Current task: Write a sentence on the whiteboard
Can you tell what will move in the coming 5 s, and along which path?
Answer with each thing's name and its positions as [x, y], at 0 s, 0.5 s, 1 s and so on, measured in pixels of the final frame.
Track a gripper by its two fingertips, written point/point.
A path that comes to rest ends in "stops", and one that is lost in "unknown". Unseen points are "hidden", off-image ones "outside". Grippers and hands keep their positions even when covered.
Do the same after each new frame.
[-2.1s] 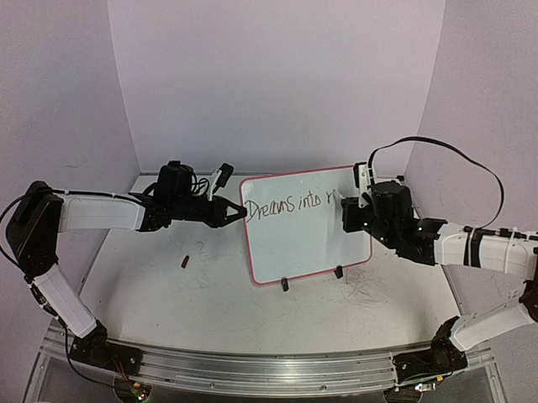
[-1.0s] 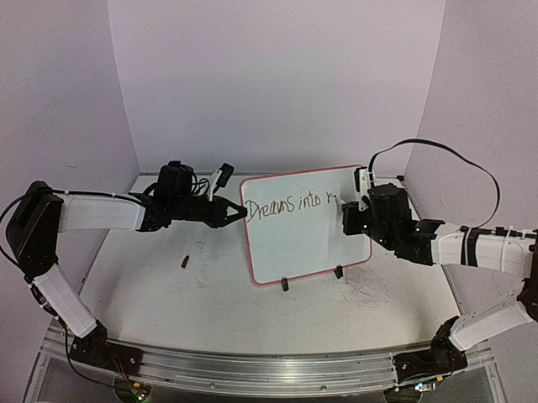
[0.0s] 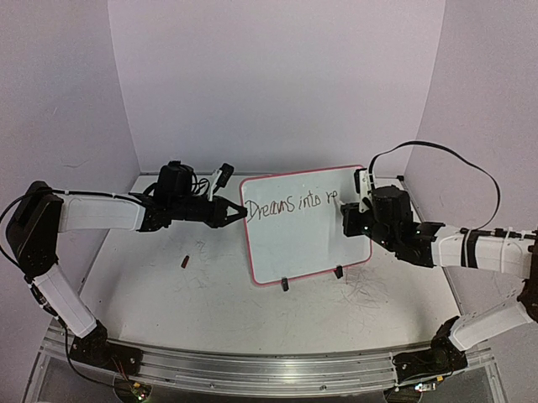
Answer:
white marker: [341, 204] [344, 206] [347, 205] [350, 204] [349, 201] [347, 203] [348, 208] [350, 201] [350, 204] [362, 196] [364, 197]
right gripper: [340, 207]/[345, 205] [343, 208]/[347, 206] [346, 207]/[351, 205] [349, 206]/[353, 204] [347, 205]/[351, 202] [346, 207]/[350, 204] [347, 211]/[351, 208] [348, 205]/[352, 202] [349, 206]/[353, 204] [360, 199]/[364, 197] [361, 201]/[365, 198]

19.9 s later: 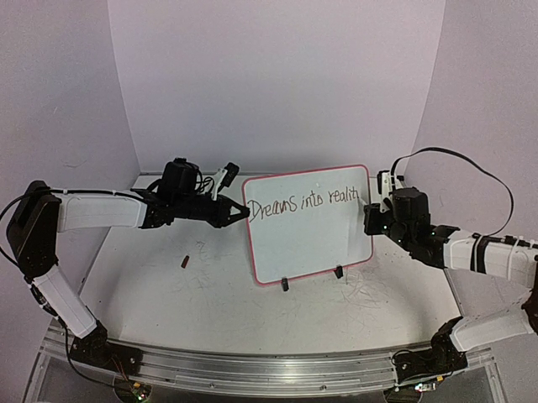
white marker: [366, 203] [366, 197] [367, 201] [367, 209] [364, 210] [369, 206] [375, 202] [388, 196] [384, 194] [377, 199] [371, 208]
left gripper: [250, 214]/[249, 209] [250, 214]/[249, 209] [250, 214]/[249, 209] [250, 214]/[249, 209] [250, 214]/[249, 209] [250, 214]/[249, 209] [250, 214]/[249, 209] [250, 213]/[249, 208] [225, 205]/[224, 200] [189, 246]/[190, 241] [183, 263]/[188, 258]
right gripper: [364, 207]/[368, 204] [364, 201]/[368, 198] [365, 205]/[369, 202] [365, 212]/[369, 210] [362, 213]/[367, 211] [368, 209]/[372, 207] [373, 205]/[377, 203] [386, 200]/[390, 197] [383, 198]/[387, 195] [375, 204]/[379, 199] [367, 210]/[370, 207]

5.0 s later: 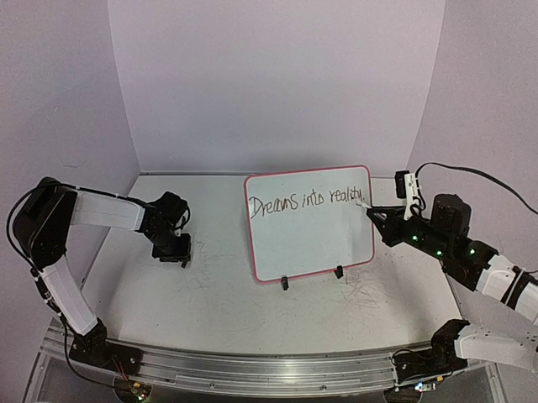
white marker: [371, 208] [371, 205] [362, 194] [312, 214] [267, 228] [252, 234] [250, 241] [249, 250] [249, 258] [255, 274] [259, 296]
dark red marker cap: [185, 262] hidden [188, 186] [222, 216] [220, 235] [220, 235] [225, 244] [229, 253] [234, 263] [237, 276] [240, 298]
left gripper: [183, 264]/[188, 259] [179, 255]/[183, 251] [186, 205]/[187, 199] [222, 220]/[220, 215] [223, 237]/[221, 232] [223, 237]/[221, 233] [228, 246]/[226, 241] [234, 257]/[232, 251] [239, 267]/[238, 262] [229, 255]/[218, 236] [207, 226]/[184, 204]
right gripper: [367, 211]/[370, 207] [367, 207]/[370, 204] [359, 198]/[363, 194] [311, 218]/[313, 213] [265, 231]/[267, 226] [249, 236]/[251, 231] [246, 245]/[245, 239] [243, 255]/[240, 248] [240, 264]/[236, 256] [249, 279]/[247, 272] [256, 300]/[257, 294]

